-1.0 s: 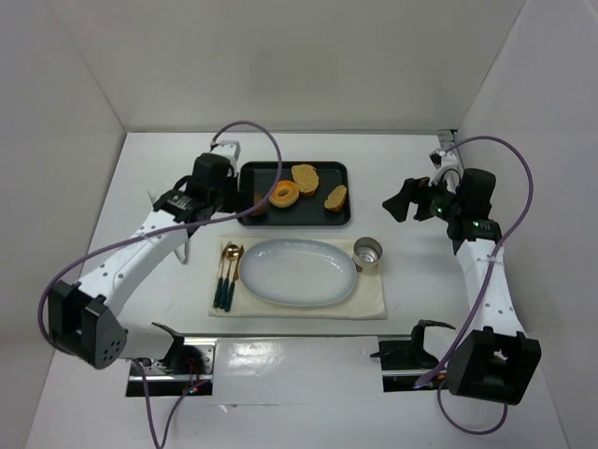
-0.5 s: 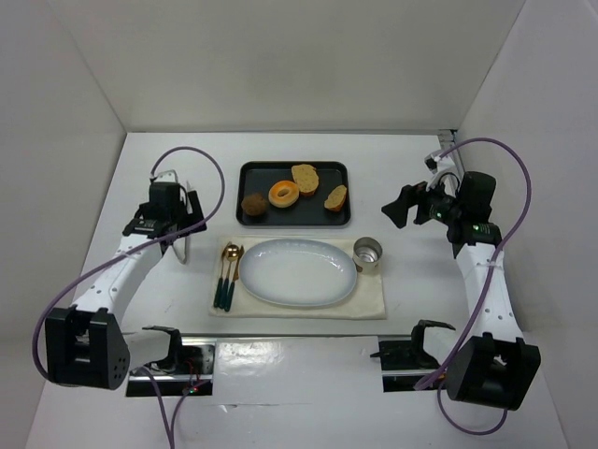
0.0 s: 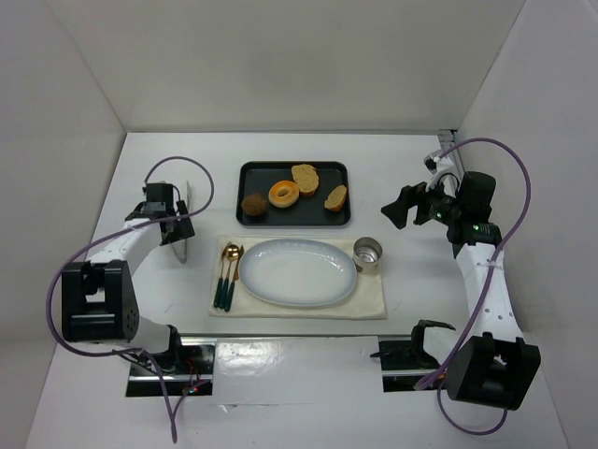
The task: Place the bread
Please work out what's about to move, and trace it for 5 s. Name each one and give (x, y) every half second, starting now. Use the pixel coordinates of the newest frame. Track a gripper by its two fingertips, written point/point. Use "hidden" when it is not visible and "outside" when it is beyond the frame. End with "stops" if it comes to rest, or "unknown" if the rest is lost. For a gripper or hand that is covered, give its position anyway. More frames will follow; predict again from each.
metal tongs: (177, 221) (177, 221) (177, 221) (188, 211) (219, 184) (268, 189) (289, 199) (282, 198) (274, 196) (276, 198) (275, 201)
left gripper: (191, 232)/(163, 242) (194, 231)/(163, 240) (194, 230)/(159, 238) (197, 220)/(174, 226) (221, 196)/(208, 200) (265, 189)/(261, 201) (285, 194)/(283, 207) (280, 193)/(279, 206) (271, 191)/(275, 205) (270, 194)/(276, 208) (270, 197)/(276, 212)

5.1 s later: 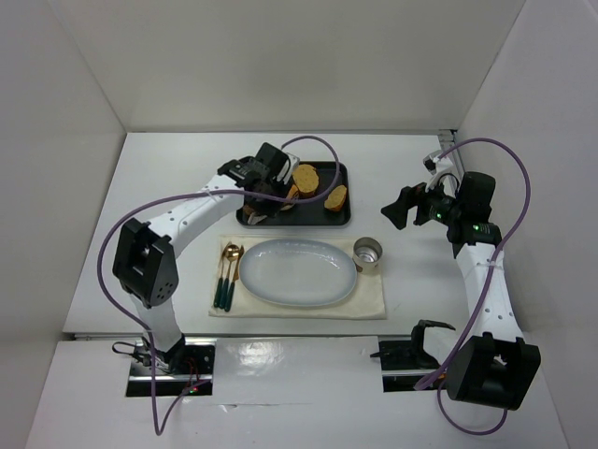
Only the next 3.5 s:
metal tongs: (275, 202) (275, 205) (272, 199) (269, 255) (266, 258) (259, 252) (227, 230) (171, 203)
orange bagel: (285, 195) (286, 191) (287, 185) (297, 245) (297, 261) (295, 268) stops
left gripper: (270, 198)/(277, 212) (269, 201)/(278, 211) (265, 194)/(272, 205) (272, 247)/(266, 263) (268, 251)/(260, 269) (261, 247)/(254, 267) (230, 233)/(221, 250) (186, 222)/(165, 227)

